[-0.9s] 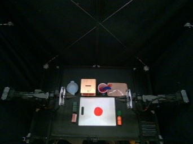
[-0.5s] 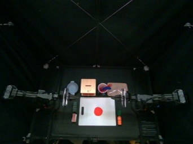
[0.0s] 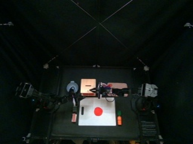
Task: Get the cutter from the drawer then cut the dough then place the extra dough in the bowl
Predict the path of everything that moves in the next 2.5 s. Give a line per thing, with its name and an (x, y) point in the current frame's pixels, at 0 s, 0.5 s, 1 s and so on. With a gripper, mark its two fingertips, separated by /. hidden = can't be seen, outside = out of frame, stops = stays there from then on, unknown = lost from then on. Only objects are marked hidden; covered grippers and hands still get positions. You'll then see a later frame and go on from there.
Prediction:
left gripper: (86, 97)/(85, 98) (87, 97)/(87, 98) (89, 96)/(88, 97) (89, 96)/(88, 97) (91, 95)/(89, 96) (91, 97)/(89, 98)
right gripper: (90, 90)/(90, 90) (86, 89)/(86, 88) (84, 88)/(84, 87) stops

